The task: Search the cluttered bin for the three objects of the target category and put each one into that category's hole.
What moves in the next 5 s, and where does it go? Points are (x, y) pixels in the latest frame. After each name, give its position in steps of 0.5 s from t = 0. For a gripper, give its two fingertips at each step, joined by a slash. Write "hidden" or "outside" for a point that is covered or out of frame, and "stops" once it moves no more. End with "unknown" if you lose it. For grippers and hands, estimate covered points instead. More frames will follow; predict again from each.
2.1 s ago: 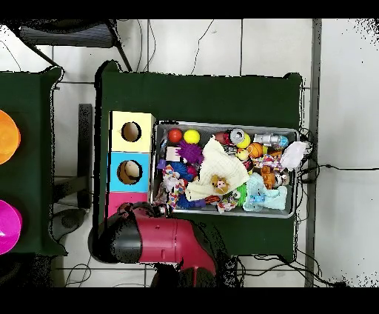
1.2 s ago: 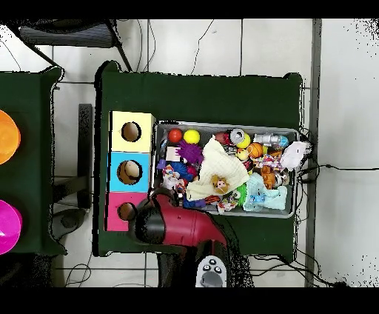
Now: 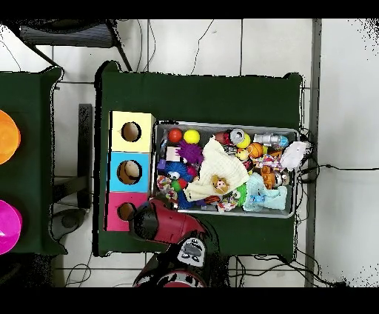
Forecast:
multicolored polka-dot cloth: (168, 191) (167, 190) (166, 187) (166, 187) (166, 187) (167, 187) (167, 188) (167, 189) (167, 187) (168, 180) (162, 174)
gripper: (164, 197)/(175, 199) (164, 195)/(175, 197) (160, 193)/(171, 195) (156, 191)/(167, 192) (157, 192)/(168, 194) (159, 195)/(170, 197) (170, 196)/(181, 199) (176, 194)/(179, 195) (177, 193)/(180, 194) (174, 188)/(177, 189) (167, 188)/(170, 189)

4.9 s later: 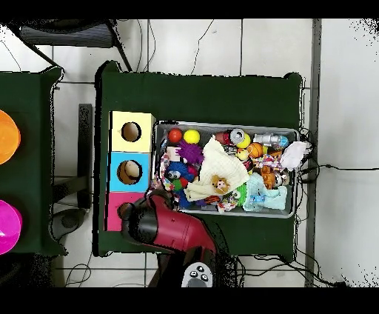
multicolored polka-dot cloth: (163, 176) (157, 166) (150, 154) (138, 142) (119, 133) (121, 125) (125, 124) stops
gripper: (167, 189)/(171, 190) (163, 179)/(166, 180) (151, 165)/(155, 166) (136, 154)/(140, 155) (119, 145)/(124, 146) (130, 132)/(134, 133) (131, 130)/(134, 131) (131, 129)/(135, 130) (131, 131)/(135, 132) (130, 134)/(134, 135) (128, 132)/(140, 135)

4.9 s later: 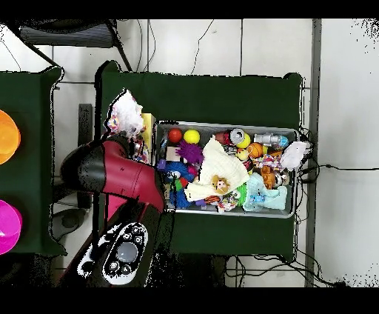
gripper: (128, 132)/(140, 135) (128, 132)/(140, 135) (126, 135)/(138, 138) (123, 137)/(136, 140) (122, 133)/(135, 136) (121, 127)/(134, 130) (120, 126)/(134, 129) (120, 126)/(134, 129) (128, 130)/(128, 130) (123, 130)/(123, 130) (126, 130)/(126, 130)

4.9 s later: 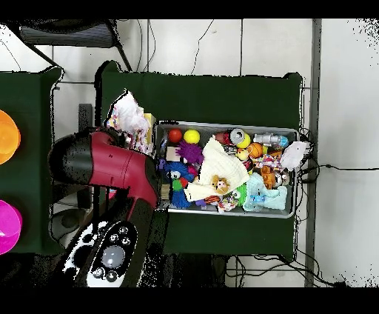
gripper: (125, 130)/(125, 130) (129, 128)/(129, 128) (130, 129)/(130, 129) (135, 135)/(135, 135) (135, 134)/(135, 134) (137, 132)/(137, 132) (137, 129)/(137, 129) (136, 130)/(136, 130) (131, 137)/(131, 137) (129, 138)/(129, 138) (122, 134)/(122, 134)

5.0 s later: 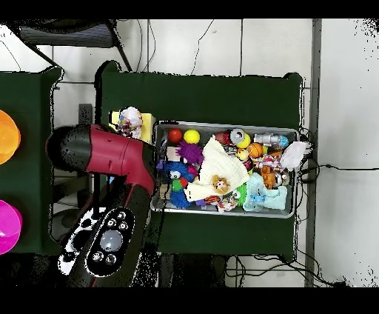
gripper: (122, 133)/(122, 133) (118, 117)/(118, 117) (125, 86)/(125, 86) (137, 79)/(137, 79) (142, 80)/(142, 80) (138, 82)/(138, 82) (138, 85)/(138, 85) (140, 92)/(140, 92) (140, 101)/(140, 101) (141, 111)/(141, 111) (142, 118)/(142, 118)

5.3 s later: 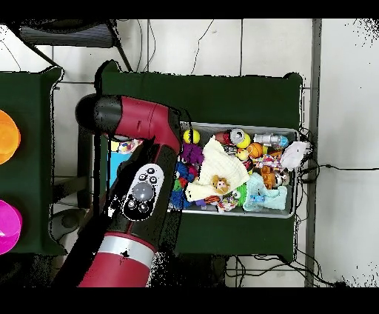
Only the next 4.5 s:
gripper: (143, 119)/(143, 119) (142, 118)/(142, 118) (140, 126)/(140, 126) (141, 130)/(141, 130) (137, 134)/(137, 134) (133, 136)/(133, 136) (131, 125)/(131, 125) (137, 122)/(137, 122) (136, 128)/(136, 128) (130, 138)/(130, 138)

